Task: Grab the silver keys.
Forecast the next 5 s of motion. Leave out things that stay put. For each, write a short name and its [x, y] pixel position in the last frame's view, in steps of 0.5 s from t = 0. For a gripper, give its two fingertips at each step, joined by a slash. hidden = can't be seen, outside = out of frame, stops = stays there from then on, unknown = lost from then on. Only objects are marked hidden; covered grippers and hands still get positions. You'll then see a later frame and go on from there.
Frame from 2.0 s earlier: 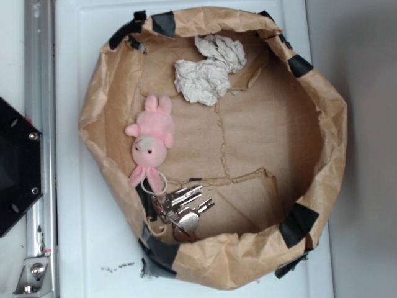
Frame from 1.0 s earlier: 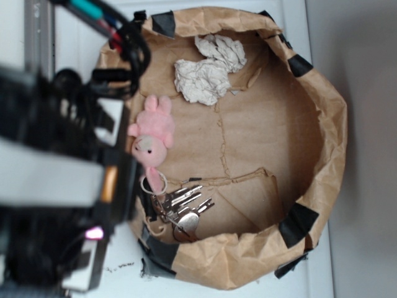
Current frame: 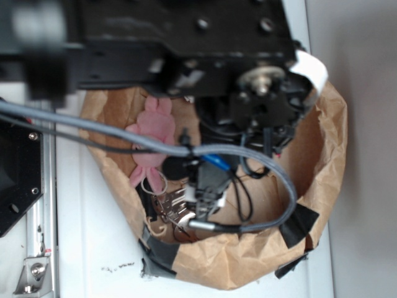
robot's right gripper: [215, 117]/[207, 182] [192, 126]/[178, 185] [186, 152]/[169, 209] [192, 160]/[178, 217] [203, 158]/[190, 215] [192, 169]/[175, 225] [182, 175]/[165, 230] [180, 182]/[160, 235] [167, 191]/[143, 242] [166, 185]/[141, 238] [187, 196]/[166, 249]

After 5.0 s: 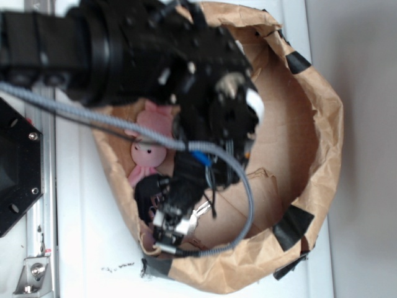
silver keys: [182, 210] hidden hidden hidden [172, 220] [175, 219] stops
robot's right gripper: [187, 196]/[166, 249] [202, 188]/[184, 243] [208, 182]/[191, 236] [184, 208]/[162, 262] [158, 220]/[132, 274] [150, 219]/[125, 271] [156, 210]/[137, 262] [155, 206]/[140, 258] [152, 199]/[155, 255] [146, 204]/[152, 258] [143, 218]/[147, 265]

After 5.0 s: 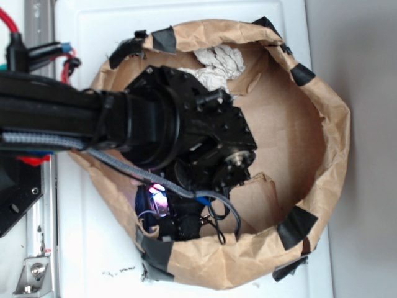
silver keys: [176, 217] [175, 217] [172, 217] [169, 217] [167, 217] [167, 217] [167, 217] [167, 217] [166, 218] [163, 215] [158, 209]
robot's right gripper: [143, 218]/[147, 265] [145, 225]/[146, 254] [151, 223]/[153, 249] [152, 214]/[153, 229] [204, 205]/[208, 222] [215, 192]/[222, 220] [182, 173]/[189, 225] [156, 198]/[168, 253] [130, 217]/[136, 273] [128, 221]/[130, 265] [125, 229]/[126, 251]

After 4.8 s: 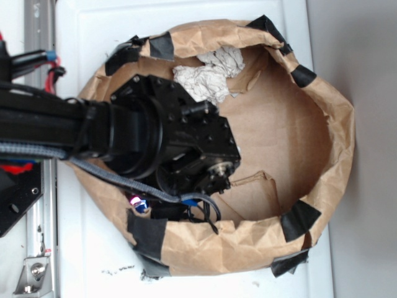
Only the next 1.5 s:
silver keys: [160, 212] [161, 203] [180, 185] [196, 170]
robot's right gripper: [126, 226]/[127, 256] [127, 231]/[127, 246] [141, 226]/[142, 242] [216, 186]/[224, 203]

